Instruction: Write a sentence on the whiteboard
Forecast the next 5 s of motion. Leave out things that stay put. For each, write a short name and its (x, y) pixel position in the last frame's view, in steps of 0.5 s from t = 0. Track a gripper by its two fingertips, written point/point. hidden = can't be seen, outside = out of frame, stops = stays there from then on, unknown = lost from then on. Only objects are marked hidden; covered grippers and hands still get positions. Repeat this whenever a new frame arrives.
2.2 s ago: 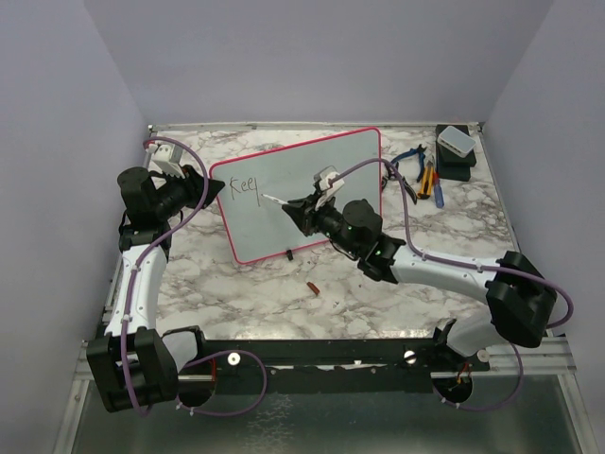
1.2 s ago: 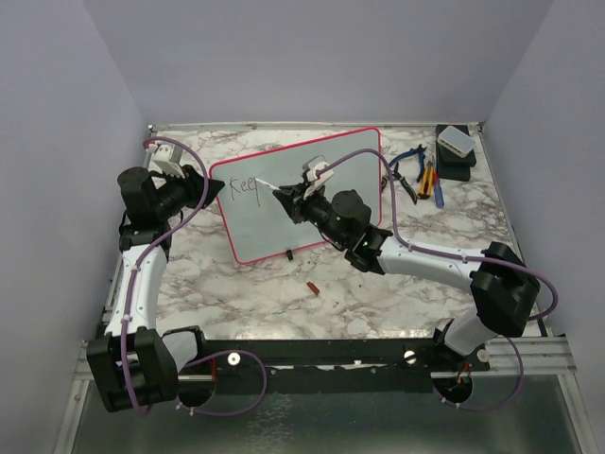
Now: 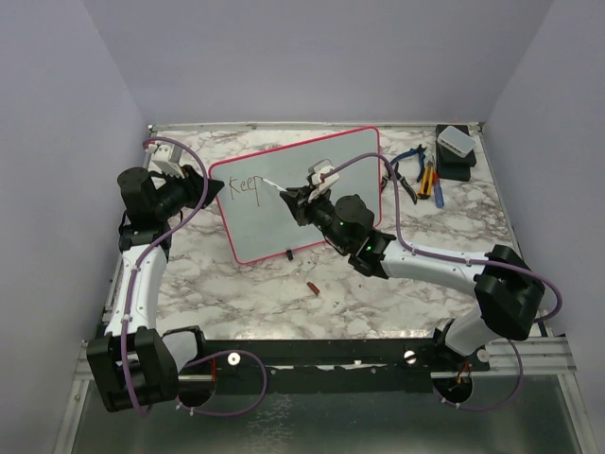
white marker: (277, 186) (277, 187) (274, 191) (278, 194) (291, 192) (292, 189) (287, 191) (288, 195) (294, 190) (297, 182) (295, 182)
robot's right gripper: (284, 190)/(286, 188) (283, 191)/(285, 189) (277, 197)/(279, 195) (286, 193)/(288, 191) (297, 196)/(299, 194) (297, 192)/(300, 190) (293, 194)/(295, 193) (294, 199)/(297, 197) (302, 199)/(304, 198) (301, 182)/(304, 181) (301, 184)/(303, 182)

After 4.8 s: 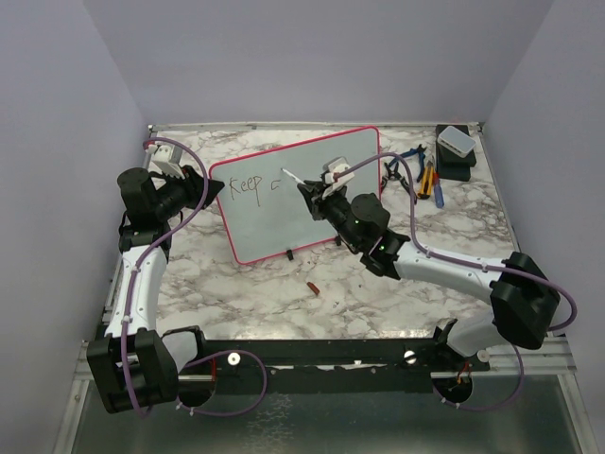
white marker: (295, 178) (295, 188) (296, 197) (297, 188) (299, 188) (301, 193) (309, 188) (315, 183) (310, 185) (306, 186) (304, 190)
robot's right gripper: (301, 182)/(303, 181) (302, 194)/(304, 193) (302, 199)/(305, 198) (304, 190)/(306, 189) (305, 189)/(308, 188) (307, 196)/(310, 195) (314, 195)/(316, 193) (323, 186)/(326, 185) (317, 191)/(319, 190) (313, 189)/(315, 188) (311, 193)/(313, 191)

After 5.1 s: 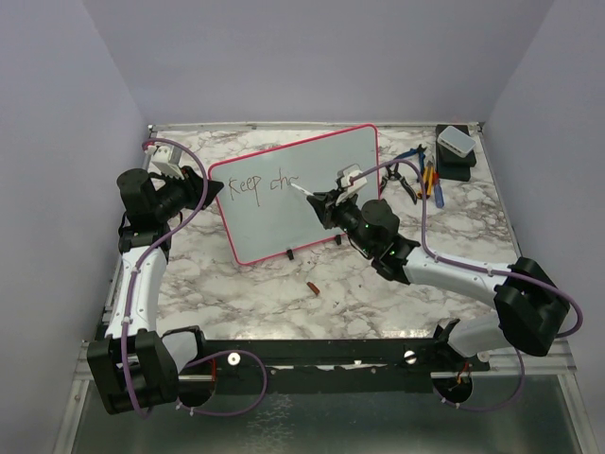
white marker: (304, 191) (306, 189) (308, 187) (310, 189) (311, 194) (316, 187) (319, 182) (316, 182) (315, 183) (320, 185) (320, 189)
robot's right gripper: (311, 194)/(313, 193) (314, 192)/(316, 191) (316, 190)/(318, 188) (316, 191)/(318, 189) (318, 196)/(320, 195) (326, 187)/(329, 186) (324, 186)/(326, 185) (319, 187)/(321, 186) (321, 187)/(324, 186) (326, 189)/(328, 188) (323, 193)/(326, 192)

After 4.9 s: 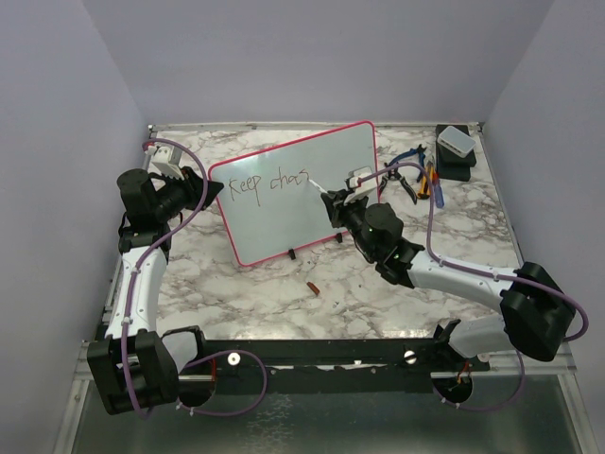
white marker: (320, 188) (320, 190) (326, 183) (325, 184) (325, 188) (325, 190) (327, 180) (324, 177) (328, 174) stops
robot's right gripper: (324, 192)/(327, 191) (325, 194)/(328, 193) (330, 188)/(333, 187) (329, 187)/(332, 186) (330, 186)/(332, 185) (331, 194)/(333, 193) (331, 184)/(333, 183) (328, 182)/(331, 181) (333, 179)/(336, 178) (337, 181)/(340, 180) (336, 183)/(338, 182)

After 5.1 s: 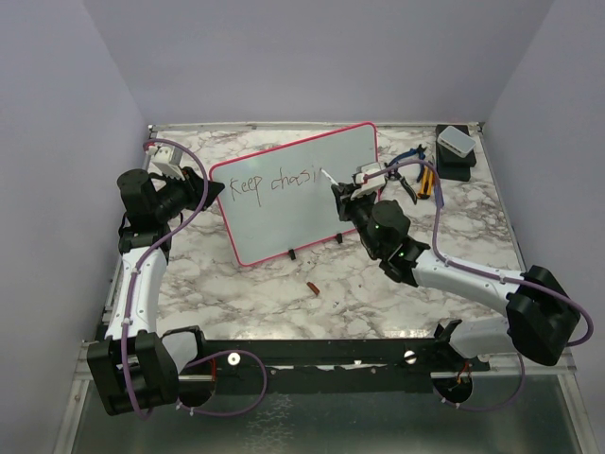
white marker: (331, 178) (332, 189) (330, 181) (332, 178) (334, 181) (336, 184) (342, 182) (346, 178) (344, 176) (341, 176) (340, 178)
robot's right gripper: (335, 184)/(338, 183) (336, 193)/(339, 193) (335, 185)/(337, 184) (339, 181)/(341, 180) (339, 185)/(342, 184) (340, 188)/(343, 187) (348, 186)/(350, 185) (351, 181)/(354, 181) (347, 178)/(350, 177) (343, 180)/(346, 179) (345, 183)/(347, 182)

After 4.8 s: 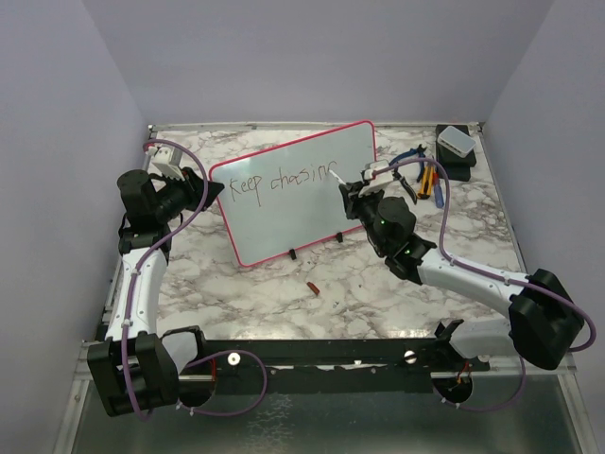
white marker: (338, 179) (342, 177) (343, 174) (345, 176) (346, 183) (346, 187) (345, 185) (316, 216) (291, 226) (280, 227) (277, 232)
robot's right gripper: (343, 183)/(346, 182) (348, 182)/(350, 181) (348, 177)/(351, 176) (349, 177)/(351, 176) (350, 188)/(352, 188) (348, 192)/(350, 192) (350, 190)/(352, 190) (319, 220)/(321, 219) (294, 233)/(296, 231) (287, 228)/(288, 226) (282, 235)/(284, 233)

